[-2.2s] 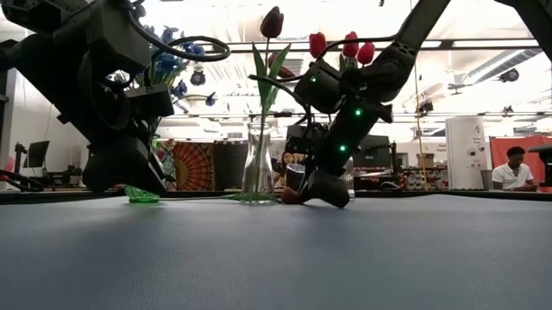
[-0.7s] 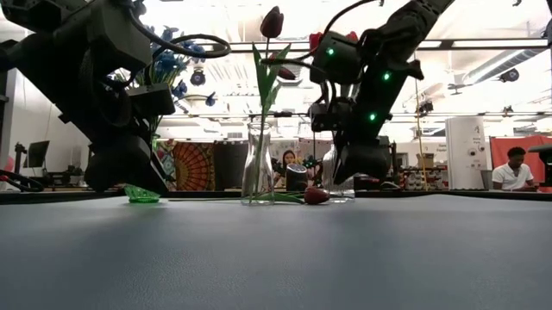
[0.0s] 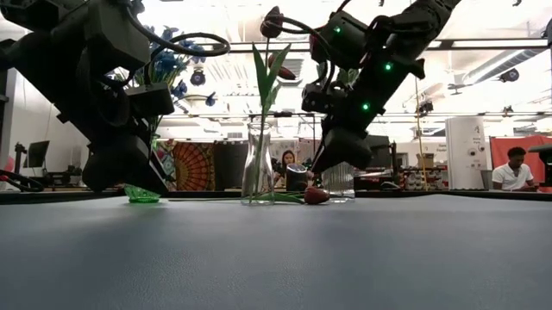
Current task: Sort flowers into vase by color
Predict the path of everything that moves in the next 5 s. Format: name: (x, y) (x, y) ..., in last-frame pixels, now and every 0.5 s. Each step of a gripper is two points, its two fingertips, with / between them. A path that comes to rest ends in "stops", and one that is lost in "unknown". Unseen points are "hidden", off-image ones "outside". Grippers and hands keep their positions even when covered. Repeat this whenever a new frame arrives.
dark red tulip with green stem: (269, 197) (269, 197) (269, 197) (269, 197) (269, 197) (269, 197) (269, 197) (269, 197) (270, 197) (283, 197) (318, 195)
robot's right gripper: (317, 169)/(317, 164) (300, 182)/(302, 169) (299, 190)/(302, 176) (301, 192)/(303, 177) (304, 202)/(306, 186) (307, 203)/(310, 190) (308, 203)/(311, 192) (311, 202)/(314, 192) (312, 202)/(315, 193) (314, 202)/(316, 195) (342, 197)/(342, 191)

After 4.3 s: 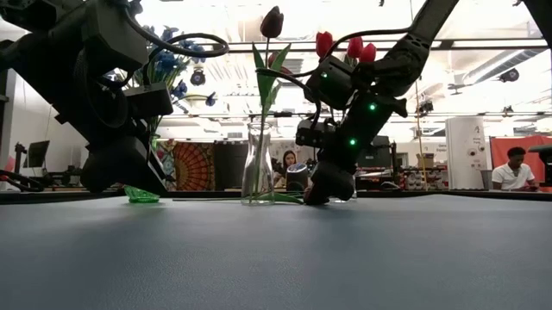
dark red tulip with green stem: (272, 197) (307, 195) (341, 193) (370, 189) (384, 198) (386, 201) (386, 201) (384, 201) (396, 201) (413, 201) (414, 190)
robot's left gripper: (163, 179)/(164, 191) (163, 179)/(164, 191) (164, 178)/(165, 191) (172, 174)/(172, 187) (183, 161)/(178, 171) (196, 145)/(192, 154) (205, 121)/(204, 120) (215, 133)/(217, 128) (267, 139)/(278, 138) (274, 132)/(289, 132) (308, 152)/(329, 159)
robot's right gripper: (313, 202)/(315, 194) (328, 196)/(329, 190) (375, 195)/(373, 189) (421, 176)/(414, 173) (434, 174)/(426, 170) (354, 160)/(359, 156) (354, 187)/(360, 182) (355, 211)/(360, 206) (368, 215)/(369, 214) (420, 211)/(417, 212) (415, 182)/(411, 184)

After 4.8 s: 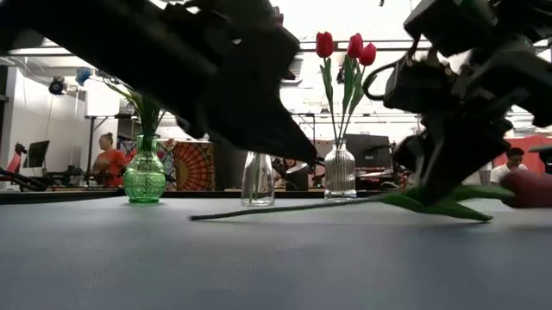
dark red tulip with green stem: (423, 201) (401, 174) (379, 148) (362, 119) (362, 79) (260, 51) (132, 26) (159, 32) (181, 36) hidden hidden
robot's left gripper: (291, 149)/(310, 152) (307, 153)/(327, 164) (314, 165)/(326, 171) (316, 169)/(316, 169) (310, 154)/(310, 154) (303, 41)/(303, 41) outside outside outside outside outside
robot's right gripper: (430, 199)/(426, 201) (396, 161)/(392, 163) (376, 132)/(372, 134) (367, 110)/(359, 116) (363, 12)/(345, 33) outside outside outside outside outside outside

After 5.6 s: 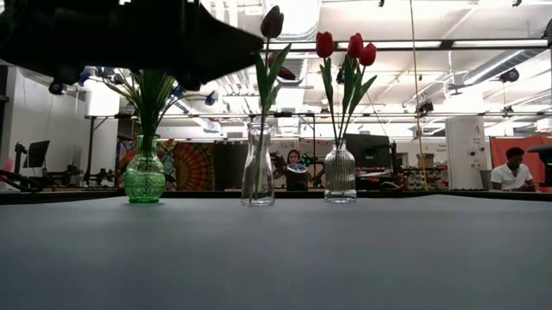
dark red tulip with green stem: hidden (300, 21) (290, 22) (272, 15) (249, 10) (242, 28) (246, 41) (245, 47) (244, 49) (245, 51) (244, 75)
robot's left gripper: (257, 57)/(262, 44) (247, 120)/(250, 113) (224, 163)/(225, 161) stops
robot's right gripper: outside outside outside outside outside outside outside (234, 22)/(234, 22) (233, 33)/(233, 33) (234, 34)/(235, 35) (234, 31)/(240, 37)

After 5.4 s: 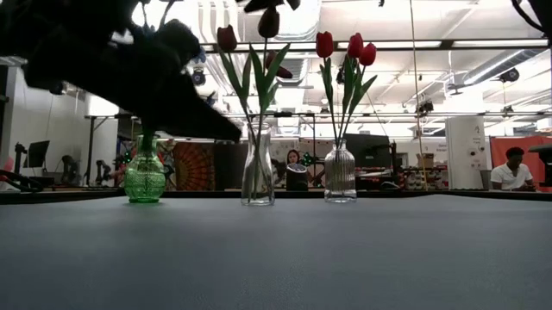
robot's left gripper: (236, 141)/(238, 138) (202, 20)/outside outside outside outside outside (32, 103)/(32, 103) (27, 58)/(27, 58) outside outside (6, 53)/(6, 53)
robot's right gripper: (237, 2)/(245, 11) outside outside outside outside outside outside outside outside (444, 45)/(439, 48) (435, 50)/(432, 54)

